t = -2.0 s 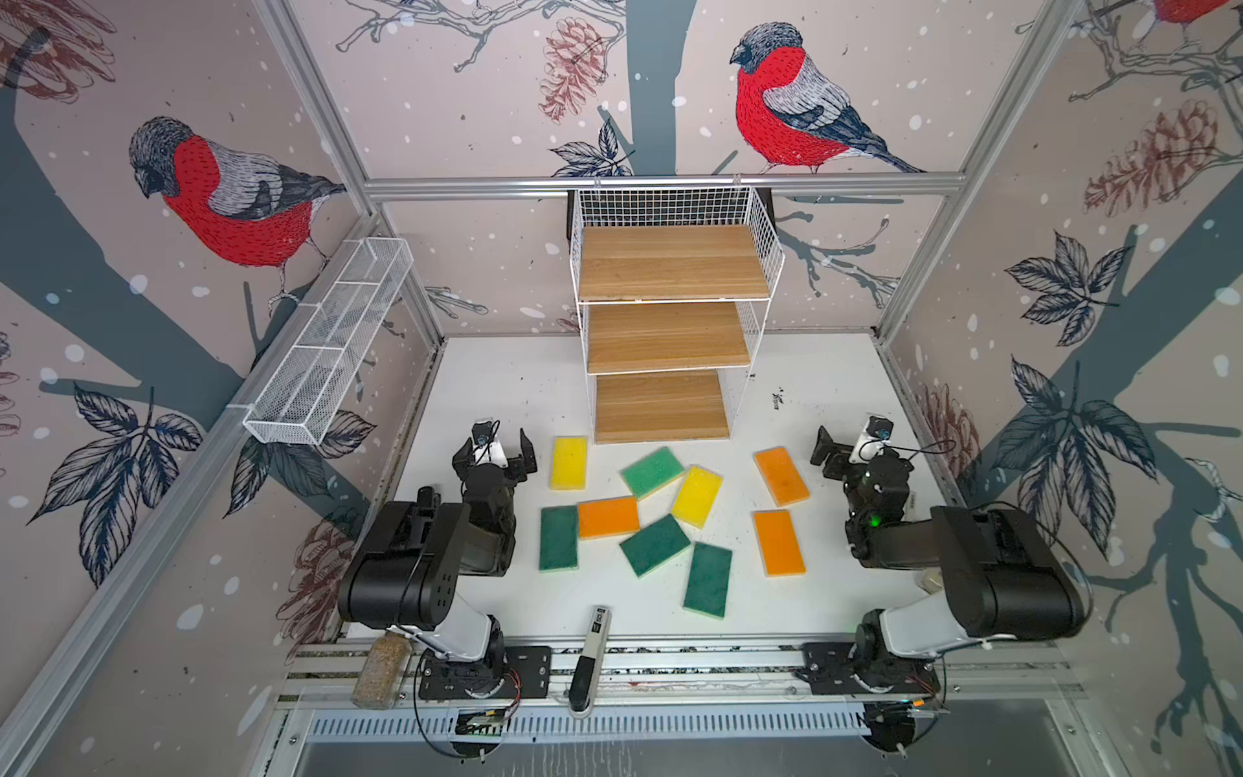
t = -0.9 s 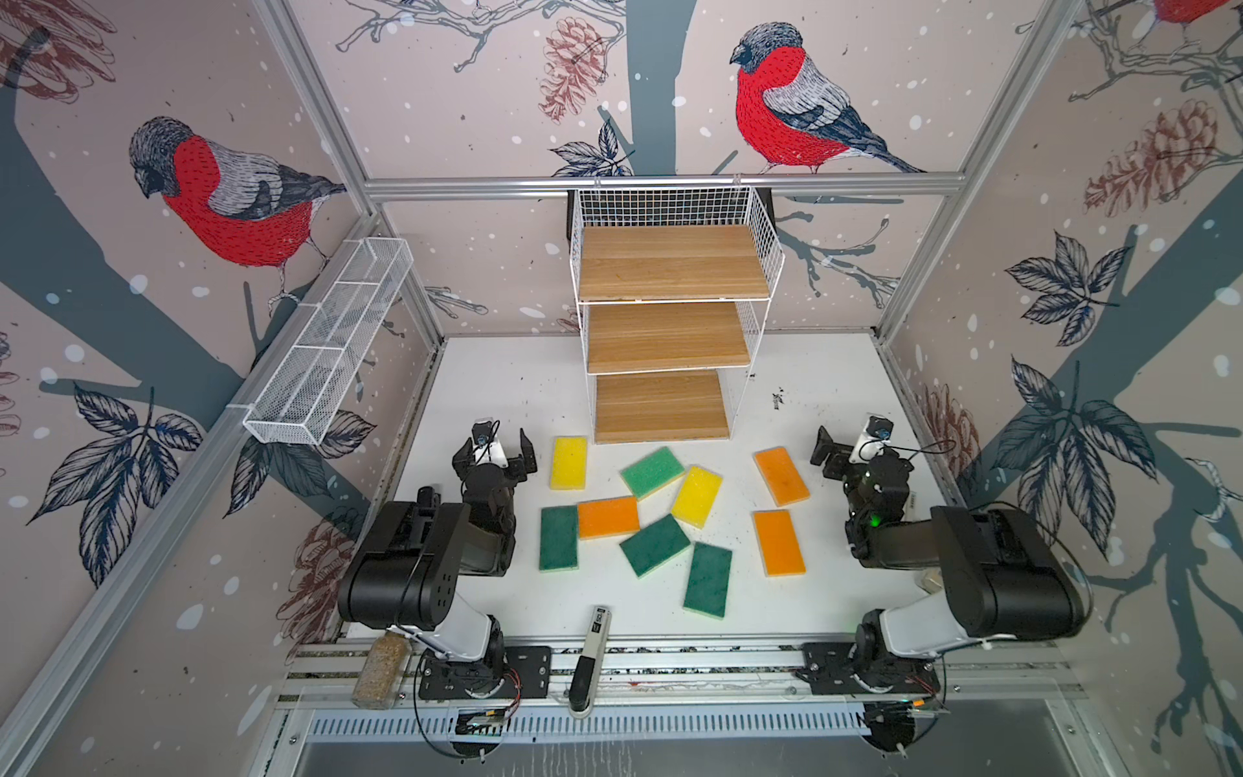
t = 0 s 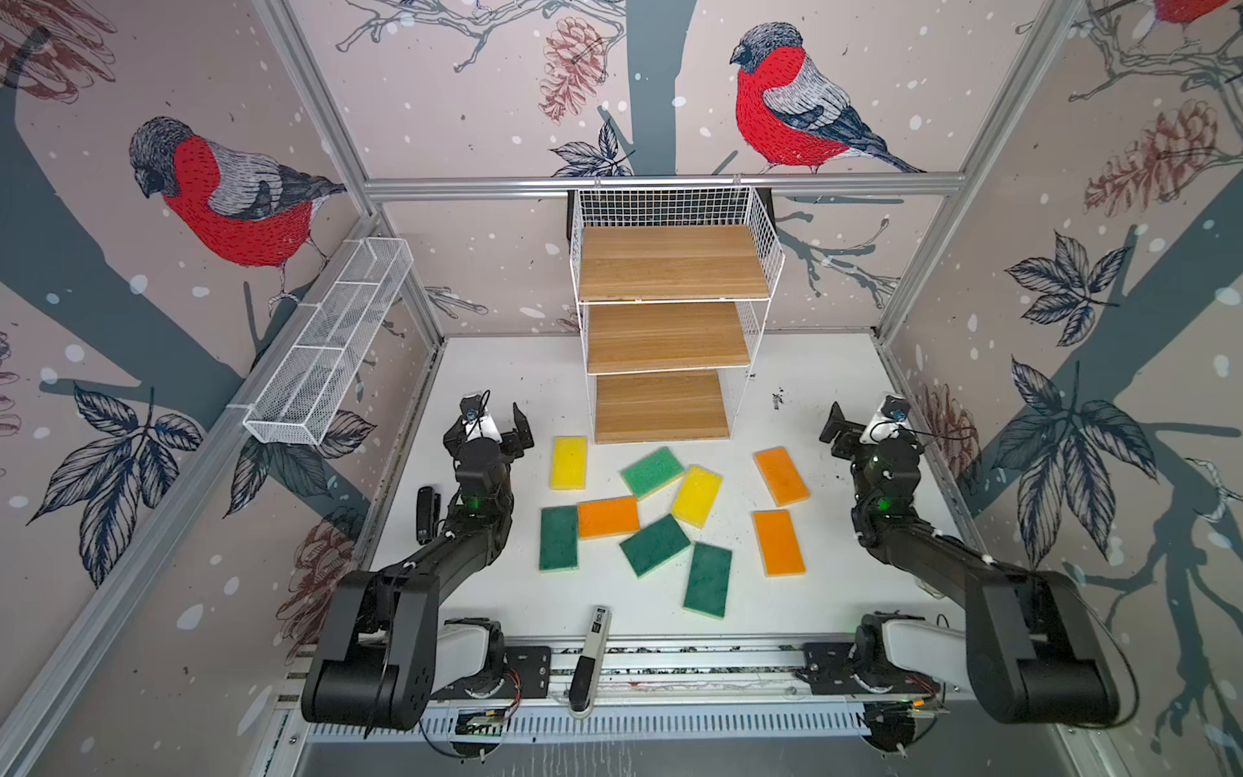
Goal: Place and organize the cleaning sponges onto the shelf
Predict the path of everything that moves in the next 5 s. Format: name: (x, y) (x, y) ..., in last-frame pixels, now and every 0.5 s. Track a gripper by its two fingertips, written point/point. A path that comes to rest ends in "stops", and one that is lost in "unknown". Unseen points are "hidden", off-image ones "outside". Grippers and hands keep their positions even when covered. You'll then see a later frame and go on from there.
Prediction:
robot's left gripper: (464, 417)/(514, 406) (488, 429)/(537, 417) (507, 447)/(555, 436) (535, 461)/(583, 456) (530, 484)/(578, 475) (534, 492)/(581, 485) (540, 483)/(587, 481) (540, 488)/(585, 485) (544, 486)/(587, 483) (555, 481)/(590, 480) (557, 479)/(586, 477)
robot's right gripper: (835, 405)/(886, 417) (829, 395)/(880, 411) (813, 409)/(864, 424) (798, 431)/(847, 446) (785, 439)/(832, 453) stops

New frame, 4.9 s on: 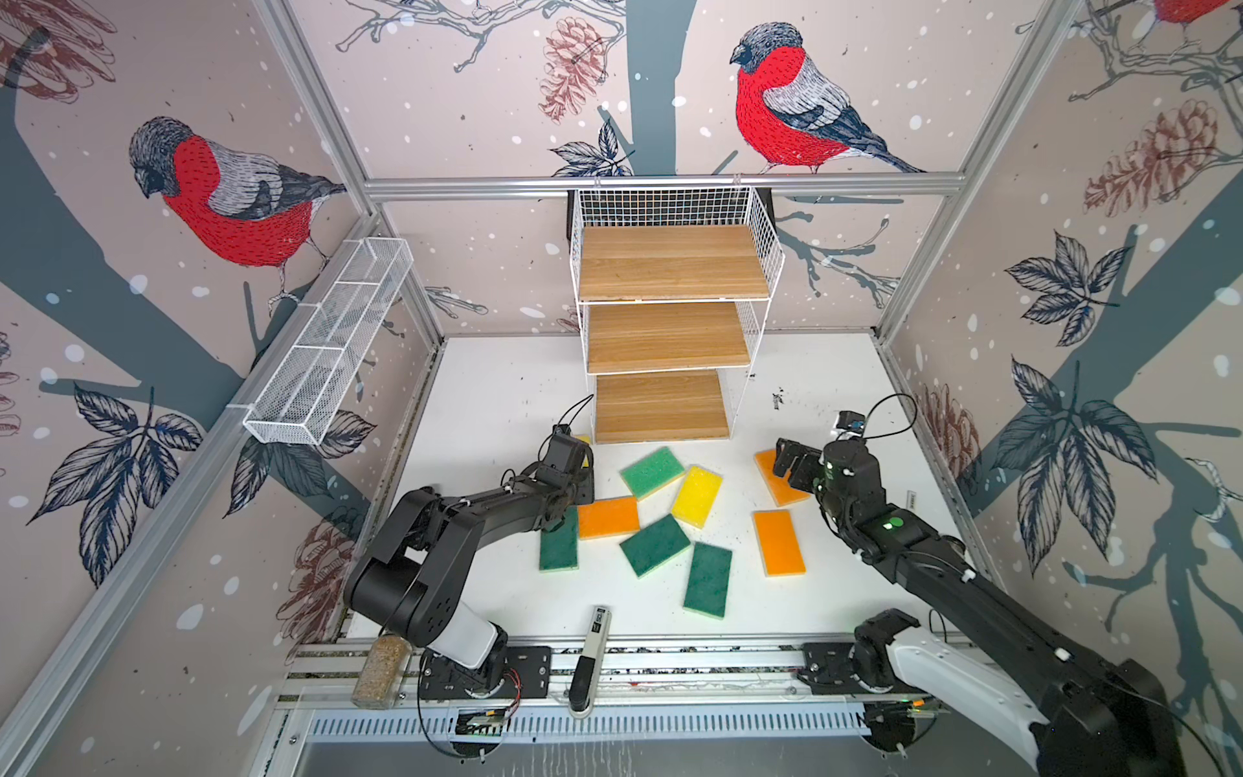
yellow sponge: (569, 462) (559, 433) (548, 399) (553, 353) (590, 299) (622, 256) (638, 226) (625, 226) (623, 234) (620, 245) (620, 253)
robot's left gripper: (558, 481)/(588, 480) (546, 463)/(577, 459) (533, 432)/(566, 427) (534, 389)/(571, 387) (566, 335)/(602, 337) (612, 286)/(650, 290) (617, 260)/(654, 262) (604, 262)/(640, 262) (606, 269)/(640, 268) (601, 272)/(640, 270) (596, 272)/(642, 269)

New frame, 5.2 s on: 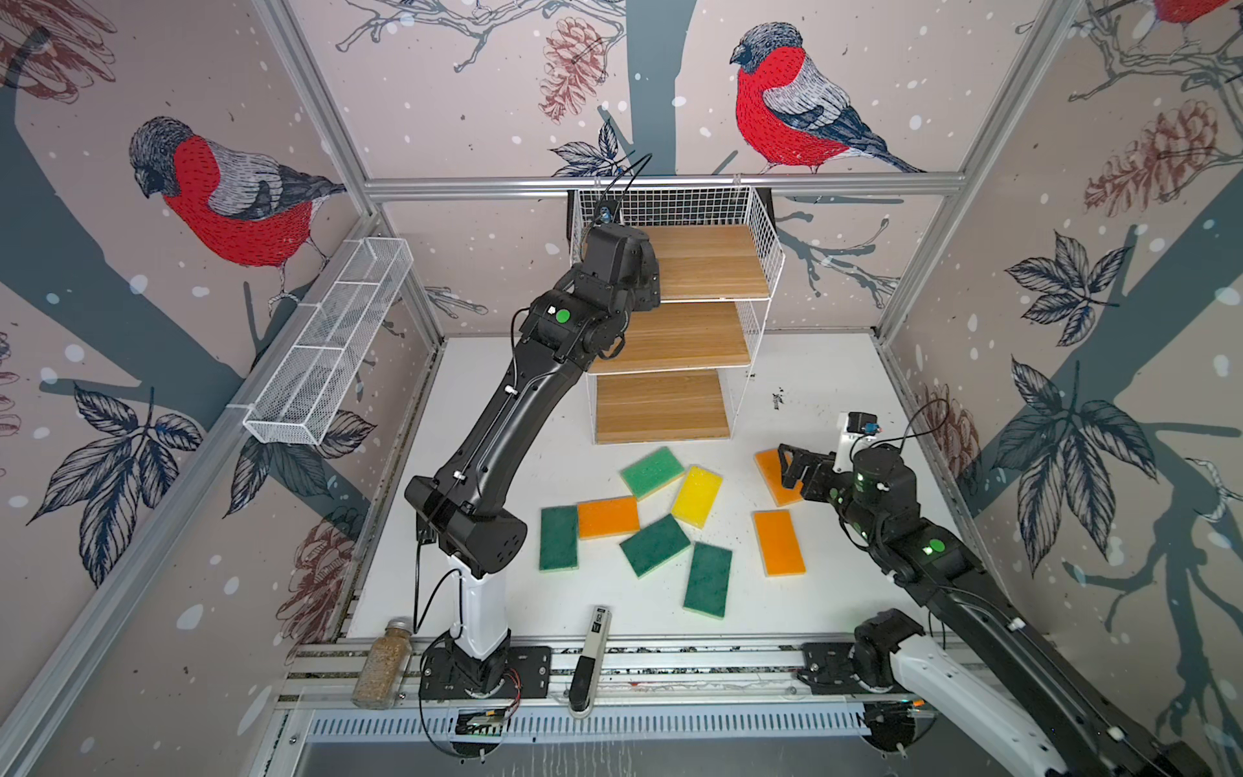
robot's left gripper: (598, 272)/(645, 269) (598, 275)/(645, 273) (598, 277)/(646, 275) (584, 309)/(633, 313) (559, 367)/(607, 371) (561, 420)/(606, 424) (565, 446)/(607, 447) (559, 451)/(601, 451) (556, 451)/(598, 451) (555, 459)/(596, 459) (554, 463)/(595, 461)
robot's right gripper: (781, 447)/(828, 455) (781, 448)/(828, 456) (782, 450)/(829, 458) (778, 451)/(824, 461) (766, 468)/(811, 480) (769, 497)/(815, 513) (766, 522)/(812, 540) (751, 538)/(799, 551) (744, 549)/(794, 560) (750, 554)/(798, 563) (750, 558)/(796, 565)

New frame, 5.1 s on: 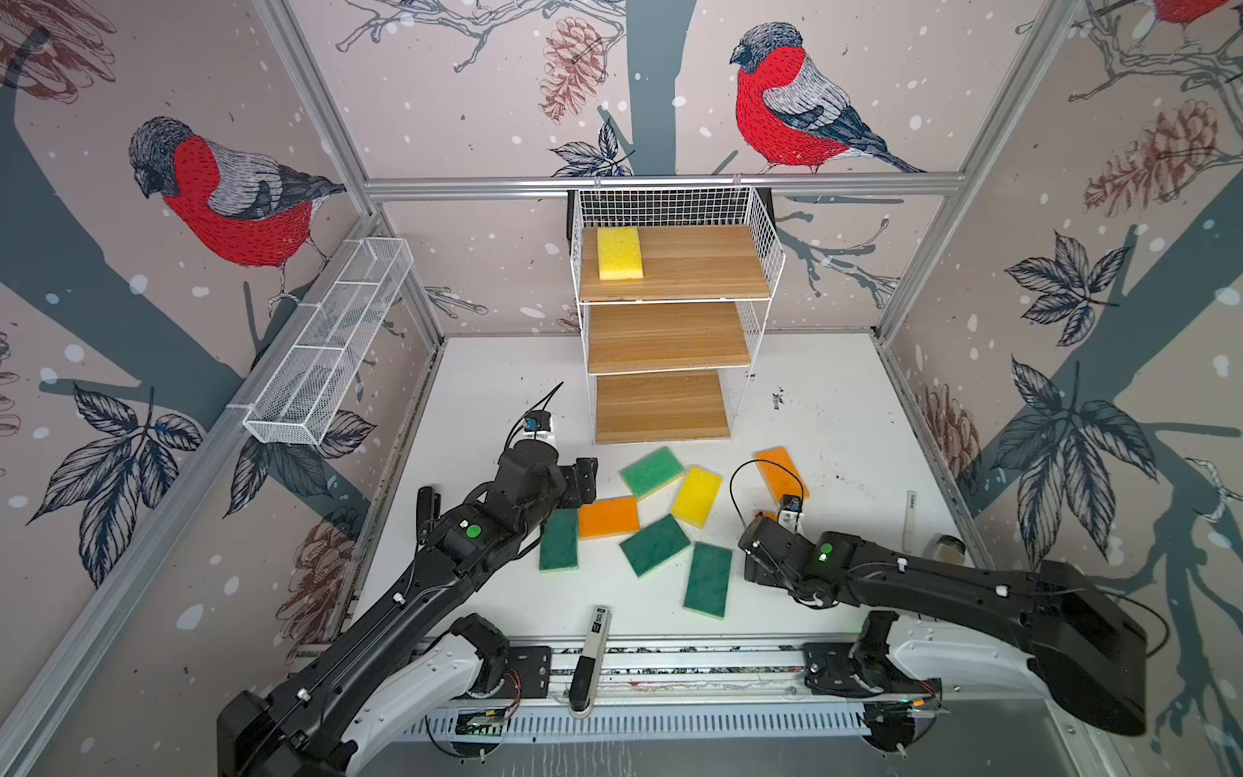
orange sponge: (779, 542) (775, 542) (773, 541) (768, 531) (751, 491) (734, 442) (715, 382) (709, 316) (698, 281) (684, 253) (670, 225)
robot's left gripper: (554, 463)/(595, 462) (554, 466)/(595, 464) (554, 465)/(595, 463) (552, 460)/(593, 458) (548, 450)/(590, 448) (546, 443)/(589, 442) (537, 433)/(581, 432) (529, 420)/(575, 420) (527, 413)/(573, 412) stops
robot's right gripper: (750, 558)/(796, 565) (752, 555)/(791, 561) (756, 558)/(792, 563) (750, 548)/(784, 551) (733, 509)/(768, 510) (717, 467)/(754, 464) (700, 414)/(739, 407) (694, 349)/(735, 342) (664, 297)/(705, 288) (654, 274)/(695, 265) (653, 257)/(692, 251)

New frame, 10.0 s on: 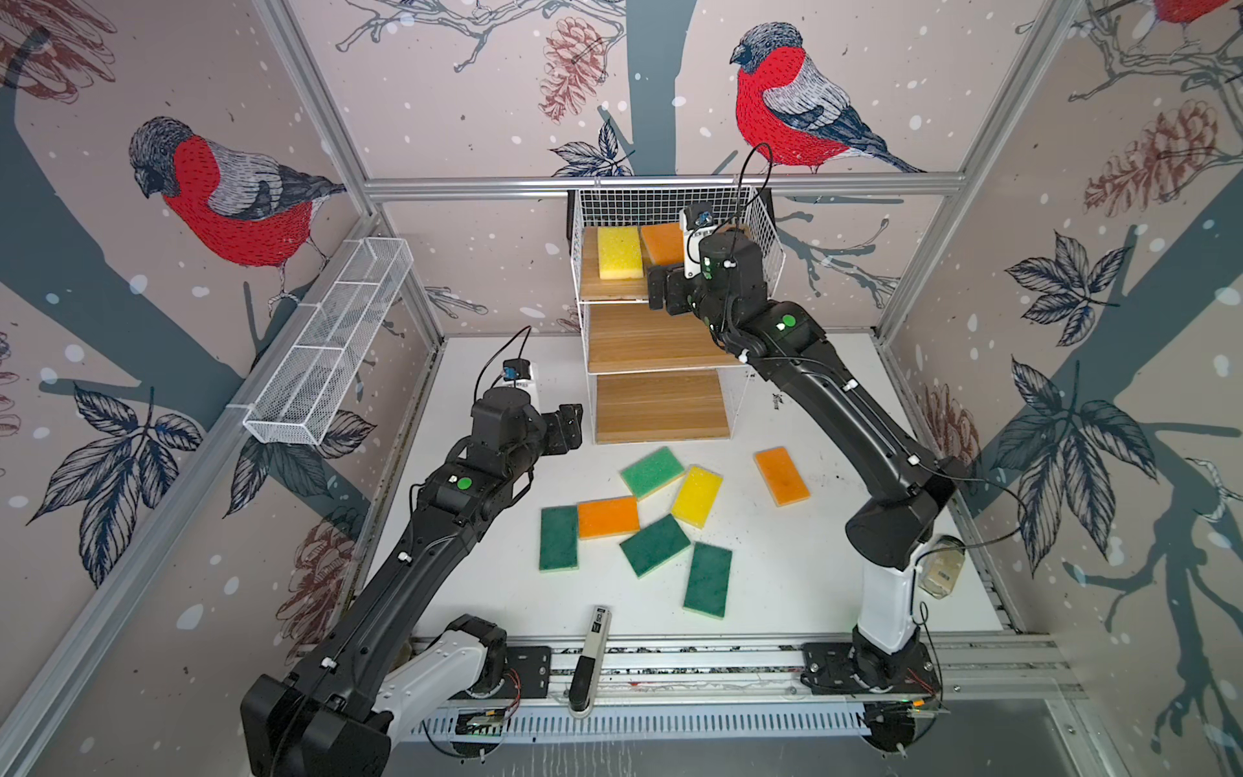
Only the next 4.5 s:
robot's right gripper: (648, 270)/(703, 259) (646, 263)/(698, 252) (653, 260)/(696, 252) (654, 260)/(695, 255) (657, 259)/(695, 255) (649, 260)/(689, 258) (654, 263)/(696, 262) (650, 265)/(699, 264) (648, 277)/(705, 272) (673, 287)/(736, 280)

